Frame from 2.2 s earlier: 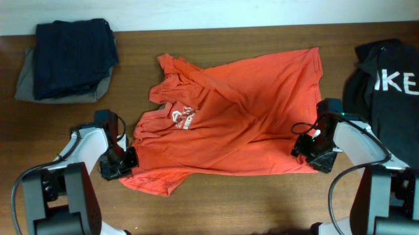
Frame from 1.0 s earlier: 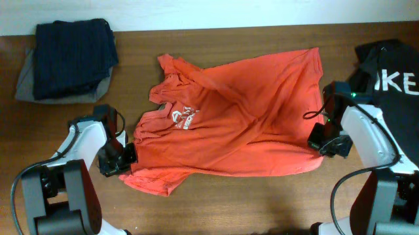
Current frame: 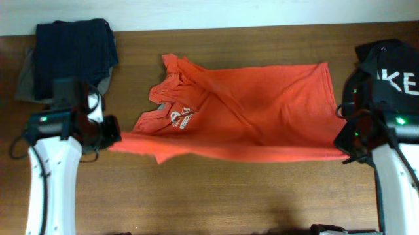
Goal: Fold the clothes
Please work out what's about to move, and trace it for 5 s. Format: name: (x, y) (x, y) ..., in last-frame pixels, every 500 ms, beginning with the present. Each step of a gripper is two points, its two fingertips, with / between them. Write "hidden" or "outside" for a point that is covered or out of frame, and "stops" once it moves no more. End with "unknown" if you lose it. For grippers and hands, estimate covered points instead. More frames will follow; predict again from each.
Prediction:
orange T-shirt: (239, 113) (213, 97) (229, 88) (229, 96) (222, 49) (232, 20) (243, 84) (250, 91) (254, 95) stops
robot's left gripper: (110, 137)/(110, 137) (82, 64)/(82, 64) (51, 24)/(51, 24) outside outside outside (109, 66)/(110, 66) (129, 85)/(150, 83) (163, 115)/(180, 115) (173, 123)/(190, 122) (181, 132)/(193, 131)
robot's right gripper: (356, 149)/(356, 149) (383, 97)/(383, 97) (407, 78)/(408, 78) (401, 36)/(401, 37) outside (370, 16)/(370, 16) (346, 77)/(349, 79) (332, 83)/(369, 97) stops

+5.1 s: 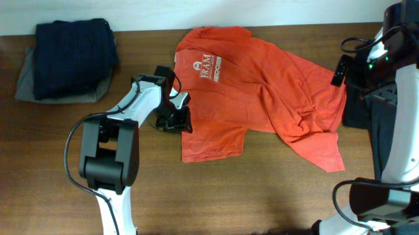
orange T-shirt: (254, 95) (242, 99) (229, 104) (217, 108) (217, 108) (217, 108) (217, 108) (218, 108) (233, 107) stops
robot's left gripper: (183, 132)/(191, 131) (177, 137)/(177, 137) (128, 143)/(128, 143) (111, 151)/(111, 151) (99, 150)/(116, 146) (100, 148)/(116, 145) (100, 147)/(117, 144) (100, 147)/(117, 143) (98, 143)/(115, 140) (102, 87)/(135, 87) (135, 75)/(166, 80)
robot's right gripper: (334, 83)/(371, 97) (334, 83)/(371, 97) (334, 80)/(371, 94) (328, 74)/(364, 87) (328, 81)/(328, 81) (321, 87)/(321, 87) (327, 90)/(327, 90) (331, 90)/(331, 90) (352, 87)/(358, 90) (363, 42)/(390, 60) (359, 24)/(394, 42)

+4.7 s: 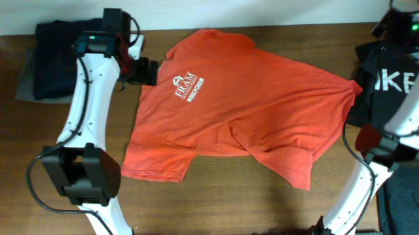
orange T-shirt: (234, 107) (234, 107) (234, 107) (234, 107) (234, 107) (234, 108) (234, 106) (234, 107) (235, 111) (236, 113) (237, 116)
robot's left gripper: (123, 76)/(155, 79) (135, 74)/(167, 79) (137, 64)/(168, 70) (137, 63)/(169, 68) (138, 64)/(169, 69) stops
robot's right gripper: (375, 27)/(405, 47) (336, 72)/(375, 87) (297, 169)/(327, 184) (287, 175)/(312, 193) (291, 178)/(310, 192) (301, 187)/(301, 188) (319, 162)/(319, 162) (321, 155)/(321, 155) (325, 174)/(326, 174) (310, 183)/(312, 184) (310, 176)/(310, 176)

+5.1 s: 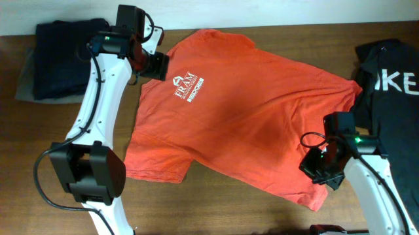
orange T-shirt: (237, 116) (237, 116) (237, 116) (233, 116) (225, 117) (219, 117) (213, 117) (208, 117) stops
robot's left gripper: (146, 69)/(164, 72) (171, 96)/(171, 96) (173, 101)/(173, 101) (172, 104)/(172, 104) (147, 101)/(147, 101) (133, 101)/(133, 101) (122, 103)/(122, 103) (122, 103)/(122, 103) (122, 103)/(122, 103) (127, 103)/(133, 103) (138, 72)/(164, 76)
robot's right gripper: (309, 174)/(309, 174) (311, 163)/(311, 163) (318, 162)/(318, 162) (317, 161)/(317, 161) (317, 159)/(318, 159) (314, 155)/(314, 155) (306, 144)/(306, 144) (296, 145)/(296, 146) (315, 149)/(315, 149) (329, 136)/(329, 136) (318, 104)/(337, 118)

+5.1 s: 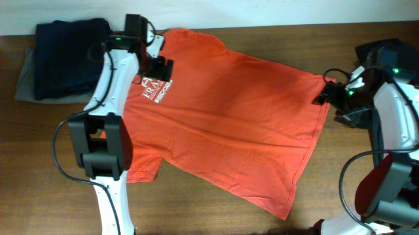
robot's left gripper: (144, 70)/(171, 75) (147, 79)/(173, 84) (120, 103)/(143, 106) (90, 120)/(118, 117) (94, 125)/(121, 122) (93, 126)/(115, 122) (97, 125)/(113, 123) (116, 130)/(116, 130) (122, 128)/(122, 128) (123, 132)/(123, 132) (127, 140)/(127, 140)
robot's right gripper: (311, 102)/(333, 118) (284, 131)/(284, 132) (257, 159)/(272, 160) (243, 179)/(279, 177) (237, 177)/(270, 176) (249, 191)/(252, 191) (256, 197)/(256, 197) (270, 179)/(270, 179) (288, 167)/(288, 167) (289, 158)/(289, 158) (297, 156)/(297, 156)

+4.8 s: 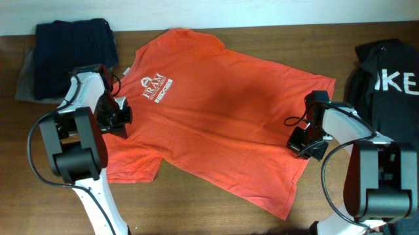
orange T-shirt: (209, 117) (210, 117) (215, 118) (223, 119) (225, 119) (229, 115) (229, 115) (229, 115) (227, 116) (224, 119) (224, 119)
robot's left gripper: (126, 138)/(126, 138) (128, 143)/(128, 143) (131, 151)/(131, 151) (152, 154)/(152, 154) (163, 144)/(163, 144) (161, 105)/(161, 105) (157, 128)/(157, 128) (158, 145)/(158, 145) (160, 160)/(160, 160) (151, 183)/(151, 183) (148, 153)/(148, 153)
robot's right gripper: (297, 157)/(297, 157) (296, 152)/(297, 152) (314, 142)/(314, 142) (328, 135)/(328, 135) (336, 115)/(336, 115) (328, 110)/(328, 110) (307, 117)/(307, 117) (305, 115)/(305, 116) (305, 115)/(306, 115) (305, 114)/(306, 114) (306, 110)/(306, 110)

